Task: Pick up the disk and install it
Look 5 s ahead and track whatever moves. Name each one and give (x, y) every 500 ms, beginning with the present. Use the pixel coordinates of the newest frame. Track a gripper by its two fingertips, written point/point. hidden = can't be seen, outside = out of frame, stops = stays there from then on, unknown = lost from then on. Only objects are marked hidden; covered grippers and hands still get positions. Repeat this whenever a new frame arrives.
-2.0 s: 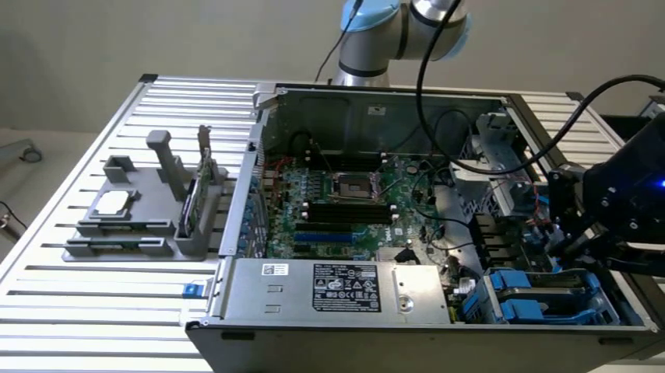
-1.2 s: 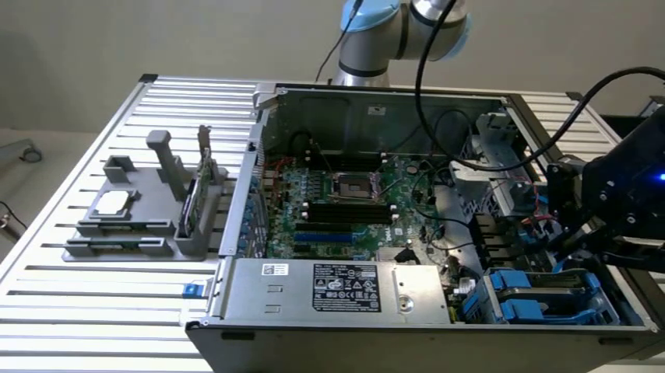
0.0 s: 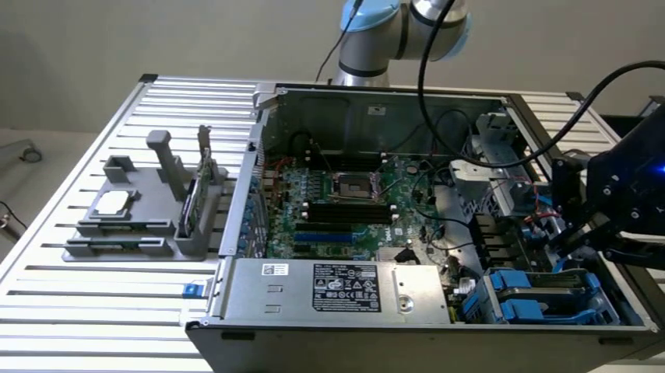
black drive cable connector: (549, 242) (549, 242) (551, 244) (553, 249) (553, 252) (552, 255) (551, 258) (550, 261) (550, 263) (551, 265) (551, 270)
gripper: (559, 253)/(554, 248) (560, 253)/(555, 248) (559, 253)/(555, 248) (562, 260)/(557, 255) (563, 264)/(558, 258) (563, 264)/(558, 259) (561, 267)/(556, 261) (559, 273)/(554, 267) (560, 275)/(555, 269) (561, 278)/(556, 272) (564, 285)/(558, 279)

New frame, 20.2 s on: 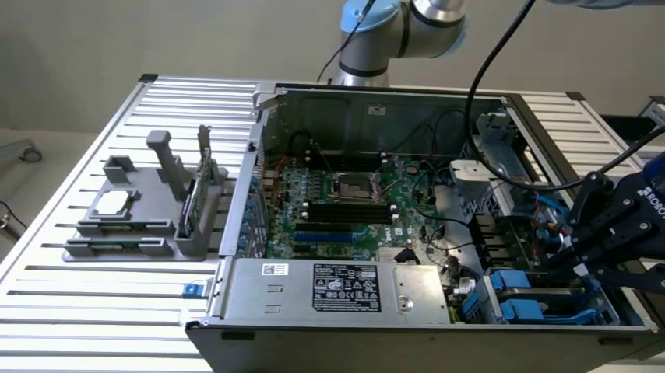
gripper: (552, 278)/(549, 273) (551, 279)/(549, 273) (551, 278)/(549, 272) (551, 278)/(549, 272) (554, 279)/(552, 273) (554, 280)/(552, 274) (554, 281)/(551, 275) (554, 281)/(552, 275) (557, 287)/(550, 270) (559, 288)/(550, 265) (566, 284)/(556, 260)

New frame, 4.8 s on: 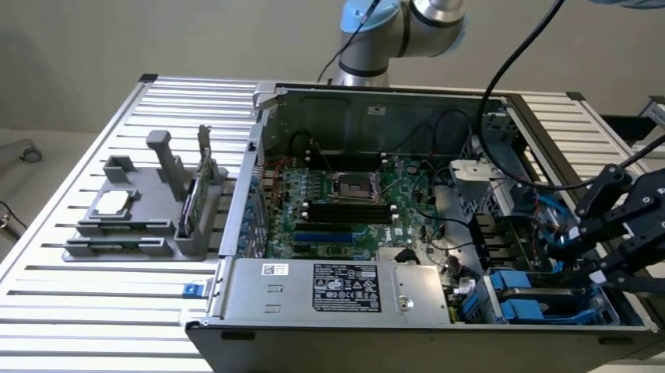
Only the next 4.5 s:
gripper: (563, 286)/(553, 262) (571, 281)/(560, 257) (575, 279)/(564, 255) (567, 280)/(557, 255) (549, 281)/(539, 256) (541, 280)/(531, 255) stops

